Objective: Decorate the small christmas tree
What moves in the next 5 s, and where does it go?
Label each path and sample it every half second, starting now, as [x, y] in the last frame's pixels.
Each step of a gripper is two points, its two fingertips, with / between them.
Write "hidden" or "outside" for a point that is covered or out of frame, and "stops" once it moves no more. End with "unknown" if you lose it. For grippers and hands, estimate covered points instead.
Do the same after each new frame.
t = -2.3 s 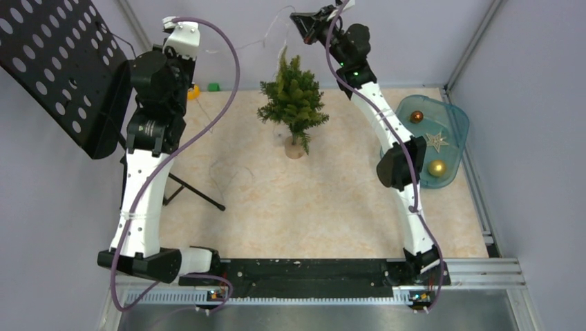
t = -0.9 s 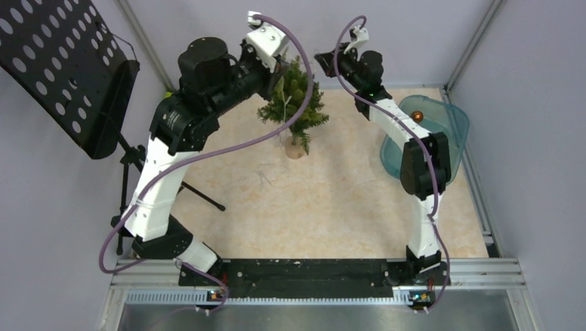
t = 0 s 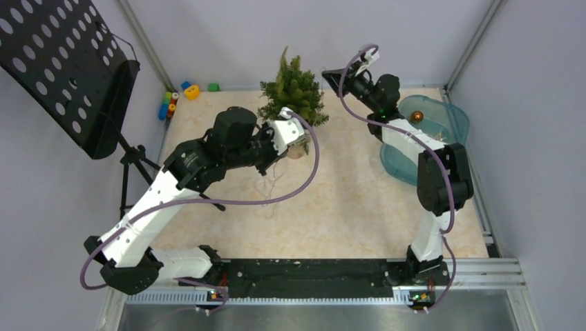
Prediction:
thin wire string lights: [282, 146] [287, 146] [291, 146] [293, 147] [285, 149] [279, 151] [276, 149] [270, 145] [264, 140] stops
robot's left gripper: [286, 154]/[286, 154] [278, 167]/[278, 167] [307, 168]/[307, 168] [294, 176]/[294, 176] [265, 167]/[265, 167] [239, 155]/[239, 155] [230, 158]/[230, 158] [217, 141]/[217, 141] [217, 121]/[217, 121] [228, 118]/[228, 118] [229, 117]/[229, 117]
robot's right gripper: [323, 73]/[323, 73] [328, 77]/[328, 77] [331, 63]/[331, 63] [334, 68]/[334, 68] [333, 84]/[333, 84] [334, 87]/[334, 87] [333, 91]/[334, 91] [336, 88]/[351, 75] [274, 172]/[284, 149] [232, 191]/[249, 174] [222, 171]/[231, 166]

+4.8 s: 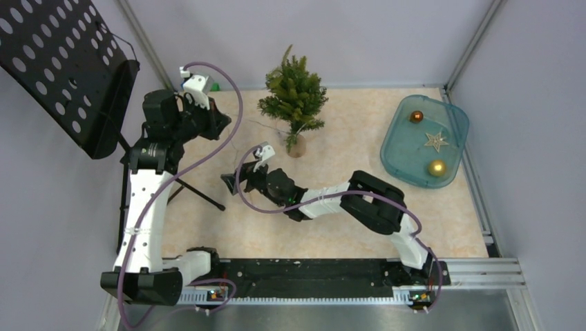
thin wire string lights: [260, 137] [265, 139] [267, 144] [266, 146] [266, 146] [266, 146] [262, 141] [251, 126] [240, 111] [237, 89] [248, 80]
robot's left gripper: [229, 118]/[229, 118] [220, 114]/[229, 116] [184, 127]/[212, 135] [204, 173]/[220, 183] [216, 172]/[230, 182] [221, 163]/[232, 170] [220, 164]/[220, 164] [198, 104]/[198, 104] [187, 65]/[187, 65] [168, 1]/[168, 1] outside
robot's right gripper: [223, 176]/[241, 166] [226, 169]/[226, 169] [225, 156]/[225, 156] [223, 151]/[223, 151] [222, 146]/[222, 146] [222, 146]/[222, 146] [225, 148]/[225, 148] [230, 174]/[240, 167] [241, 199]/[245, 181] [261, 130]/[264, 106] [270, 11]/outside

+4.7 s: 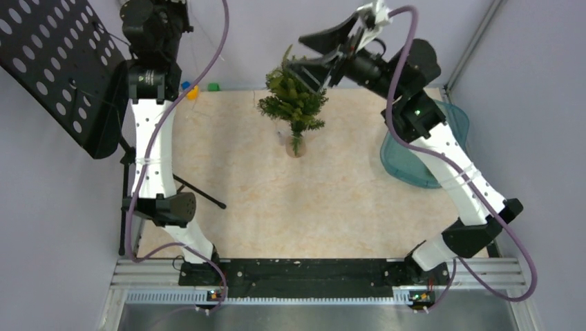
thin wire string lights: [240, 78] [253, 80] [265, 84] [269, 86] [271, 86] [273, 87] [275, 87] [278, 86] [281, 86] [292, 83] [302, 91]
robot's left gripper: outside outside outside [249, 4]/[249, 4] [250, 13]/[250, 13] [255, 27]/[255, 27] [261, 30]/[261, 30] [263, 31]/[263, 31] [244, 18]/[262, 42] [215, 21]/[243, 47] [232, 73]/[255, 94]
robot's right gripper: [283, 65]/[295, 44] [267, 27]/[279, 16] [245, 43]/[255, 33] [242, 33]/[247, 28] [254, 47]/[262, 38] [271, 21]/[282, 6] [263, 37]/[271, 27] [267, 35]/[267, 34] [270, 14]/[270, 14] [296, 1]/[296, 1] [320, 25]/[320, 25]

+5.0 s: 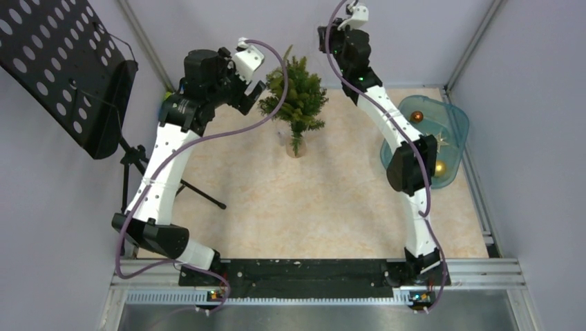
thin wire string lights: [303, 91] [316, 94] [318, 107] [317, 115] [313, 121] [310, 128] [309, 129] [310, 129] [311, 131] [315, 135] [315, 141]
robot's left gripper: [232, 74]/[255, 94] [230, 88]/[253, 107] [228, 93]/[251, 112] [230, 99]/[252, 117] [230, 99]/[253, 118] [231, 101]/[253, 120] [232, 104]/[254, 123] [230, 104]/[252, 123] [229, 103]/[251, 122] [230, 105]/[252, 124] [251, 126]/[266, 148]
robot's right gripper: [320, 28]/[320, 28] [347, 37]/[347, 37] [348, 59]/[348, 59] [344, 93]/[344, 93] [328, 110]/[328, 110] [342, 134]/[357, 130] [327, 164]/[340, 159] [312, 148]/[319, 144] [318, 155]/[318, 155] [328, 157]/[328, 157] [319, 151]/[319, 151]

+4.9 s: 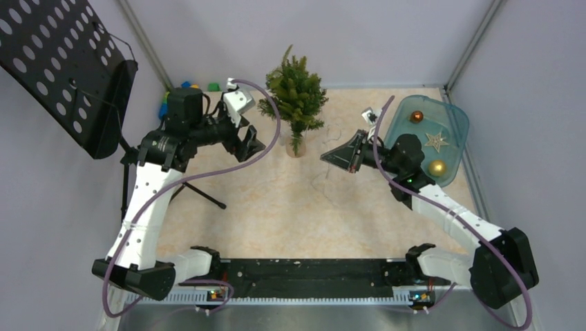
thin wire string lights: [317, 143] [303, 130] [301, 126] [300, 122] [294, 117] [281, 110] [280, 107] [283, 104] [287, 100] [291, 96] [292, 95]
robot's left gripper: [249, 123]/[265, 145] [278, 145]/[289, 171] [294, 143]/[306, 160] [301, 149]/[309, 159] [305, 152]/[305, 152] [233, 89]/[233, 89] [189, 91]/[189, 91] [205, 63]/[205, 63] [241, 45]/[241, 45] [270, 30]/[270, 30] [292, 30]/[292, 30]
robot's right gripper: [321, 157]/[321, 157] [303, 123]/[303, 123] [306, 112]/[306, 112] [304, 112]/[304, 112] [304, 113]/[304, 113] [295, 105]/[301, 102] [305, 119]/[316, 111] [331, 29]/[346, 24] [316, 23]/[327, 18] [307, 48]/[315, 39] [281, 61]/[287, 48]

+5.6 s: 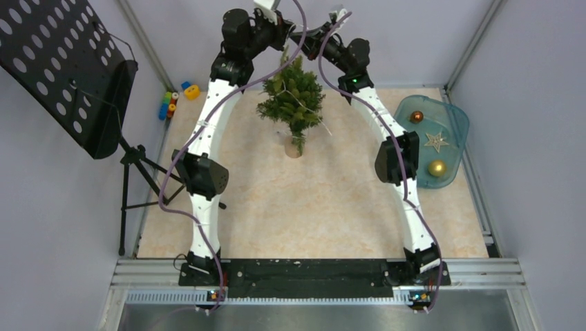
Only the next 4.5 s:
thin wire string lights: [292, 95] [292, 95] [291, 92] [291, 92] [287, 92] [280, 93] [274, 100] [274, 99] [278, 96] [270, 98]
small green christmas tree: [292, 102] [292, 102] [292, 102] [292, 102] [292, 102] [292, 102] [293, 102] [297, 101] [309, 101] [333, 104]
robot's left gripper: [293, 24]/[293, 24] [284, 23]/[284, 23] [295, 9]/[295, 9] [287, 25]/[287, 25] [258, 41]/[258, 41] [242, 41]/[242, 41] [226, 61]/[226, 61] [229, 61]/[229, 61] [229, 65]/[229, 65] [216, 73]/[216, 73]
robot's right gripper: [289, 36]/[289, 36] [293, 26]/[293, 26] [305, 9]/[305, 9] [303, 15]/[303, 15] [271, 26]/[271, 26] [251, 21]/[251, 21] [243, 39]/[243, 39] [250, 42]/[250, 42] [284, 27]/[291, 15] [304, 30]/[326, 15]

